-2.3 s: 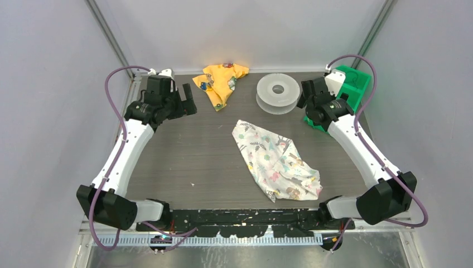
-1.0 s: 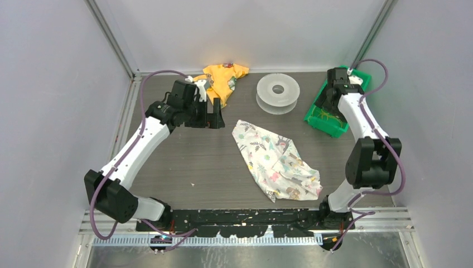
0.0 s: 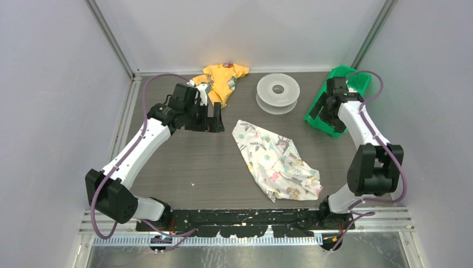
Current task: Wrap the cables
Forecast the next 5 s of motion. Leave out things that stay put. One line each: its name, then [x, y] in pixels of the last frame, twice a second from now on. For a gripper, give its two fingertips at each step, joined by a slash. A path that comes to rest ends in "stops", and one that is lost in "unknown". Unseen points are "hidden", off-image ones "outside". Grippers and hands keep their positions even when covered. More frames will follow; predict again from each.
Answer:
white spool: [278, 93] [278, 93] [278, 93] [278, 93] [273, 90] [260, 91] [258, 97] [259, 98] [259, 100] [256, 105] [254, 108]
thin yellow cable: hidden [329, 115] [329, 115] [329, 115] [329, 115] [329, 115] [329, 115] [329, 115] [327, 115] [322, 103] [296, 89]
robot's left gripper: [203, 128]/[224, 129] [217, 116]/[237, 113] [251, 99]/[263, 90] [264, 95]/[269, 89] [265, 83]/[266, 82] [267, 94]/[268, 94] [264, 98]/[265, 98] [265, 99]/[266, 99] [266, 99]/[267, 100] [260, 102]/[273, 107] [254, 80]/[269, 85]
robot's right gripper: [315, 119]/[334, 130] [313, 102]/[330, 112] [312, 99]/[330, 110] [315, 98]/[333, 109] [314, 103]/[332, 114] [315, 103]/[328, 110] [314, 102]/[322, 106] [314, 107]/[319, 110] [316, 110]/[316, 110] [326, 83]/[326, 83] [304, 63]/[304, 63]

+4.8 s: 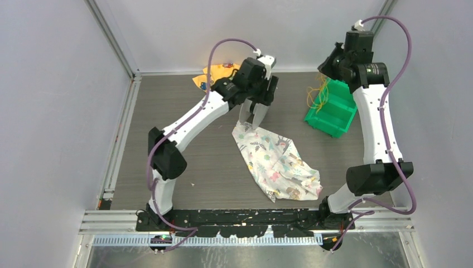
white spool: [254, 108] [254, 108] [254, 108] [255, 106] [257, 104] [258, 101] stops
thin yellow cable: [319, 94] [288, 89] [281, 97] [270, 105] [261, 98] [253, 92] [253, 95] [252, 95] [253, 91] [276, 100] [290, 116]
robot's left gripper: [260, 94]/[273, 99] [243, 80]/[258, 85] [259, 81]/[271, 87] [269, 72]/[276, 75] [271, 76]/[271, 77] [254, 57]/[254, 57] [253, 56]/[253, 56] [253, 56]/[254, 56] [253, 56]/[254, 56] [280, 75]/[286, 77] [263, 78]/[272, 80]
robot's right gripper: [319, 69]/[319, 69] [295, 63]/[295, 63] [279, 68]/[279, 68] [274, 73]/[274, 73] [274, 72]/[280, 74] [276, 97]/[293, 100] [264, 97]/[275, 99] [258, 100]/[266, 100] [261, 101]/[261, 101] [315, 71]/[315, 71] [315, 71]/[315, 71]

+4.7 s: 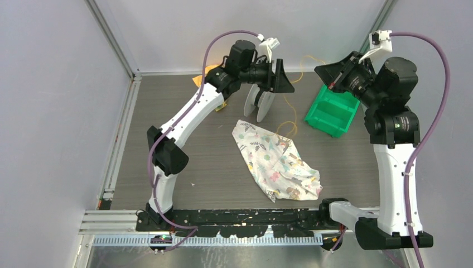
thin yellow cable: [291, 111] [289, 120] [286, 120] [285, 119] [282, 118] [280, 119] [283, 116] [281, 114] [281, 114] [285, 112] [284, 111]
robot's left gripper: [284, 87]/[294, 89] [251, 74]/[261, 75] [246, 79]/[255, 78] [246, 78]/[255, 77] [242, 83]/[252, 82] [241, 88]/[254, 88] [243, 95]/[257, 98] [245, 92]/[258, 95] stops
robot's right gripper: [318, 68]/[318, 68] [312, 72]/[312, 72] [300, 90]/[300, 90] [313, 42]/[313, 42] [268, 66]/[268, 66] [267, 77]/[267, 77] [301, 62]/[301, 62] [299, 72]/[299, 72] [297, 65]/[297, 65] [318, 76]/[318, 76] [300, 71]/[300, 71]

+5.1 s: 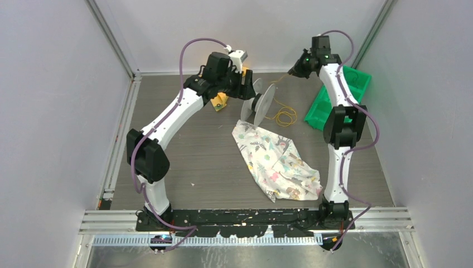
robot's left gripper: [242, 91]/[255, 95] [243, 91]/[256, 94] [243, 95]/[257, 97] [242, 96]/[254, 98] [247, 98]/[258, 99] [252, 92]/[260, 93] [254, 91]/[259, 91] [258, 89]/[258, 89] [256, 89]/[256, 89] [248, 86]/[249, 86] [235, 80]/[240, 80]
robot's right gripper: [289, 73]/[289, 73] [270, 69]/[270, 69] [260, 71]/[260, 71] [258, 84]/[258, 84] [261, 85]/[261, 85] [258, 86]/[258, 86] [254, 85]/[254, 85] [251, 84]/[254, 85] [248, 83]/[258, 88] [282, 75]/[294, 82] [282, 85]/[292, 91]

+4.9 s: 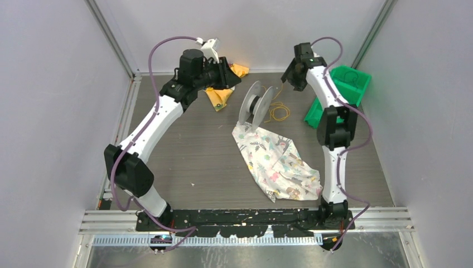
robot's left gripper: [236, 80]/[241, 80] [229, 82]/[235, 82] [227, 83]/[233, 83] [229, 86]/[234, 86] [234, 84]/[244, 84] [246, 72]/[255, 69] [255, 75]/[262, 75] [258, 74]/[258, 74] [255, 74]/[255, 74] [237, 80]/[238, 80] [236, 83]/[237, 83]
robot's right gripper: [285, 82]/[295, 89] [278, 89]/[287, 95] [280, 93]/[280, 93] [297, 72]/[297, 72] [273, 76]/[273, 76] [269, 83]/[269, 83] [268, 83]/[268, 83] [269, 85]/[281, 78] [293, 88]/[303, 92] [284, 120]/[292, 126] [275, 122]/[278, 125]

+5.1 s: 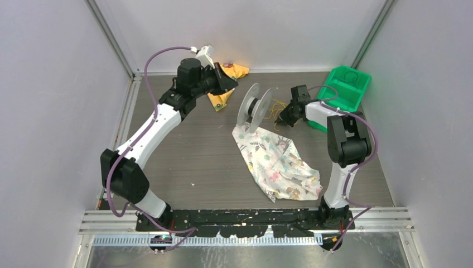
thin yellow cable: [282, 113] [282, 110] [279, 108] [270, 102] [266, 99] stops
robot's left gripper: [236, 83]/[237, 83] [236, 85]/[237, 85] [237, 90]/[239, 89] [235, 98]/[243, 98] [231, 104]/[241, 104] [234, 103]/[244, 102] [238, 108]/[250, 111] [239, 104]/[250, 107] [240, 99]/[252, 101] stops
robot's right gripper: [277, 122]/[277, 122] [283, 89]/[283, 89] [268, 75]/[268, 75] [245, 85]/[245, 85] [244, 87]/[244, 87] [247, 93]/[247, 93] [246, 90]/[246, 90] [243, 92]/[243, 92] stops

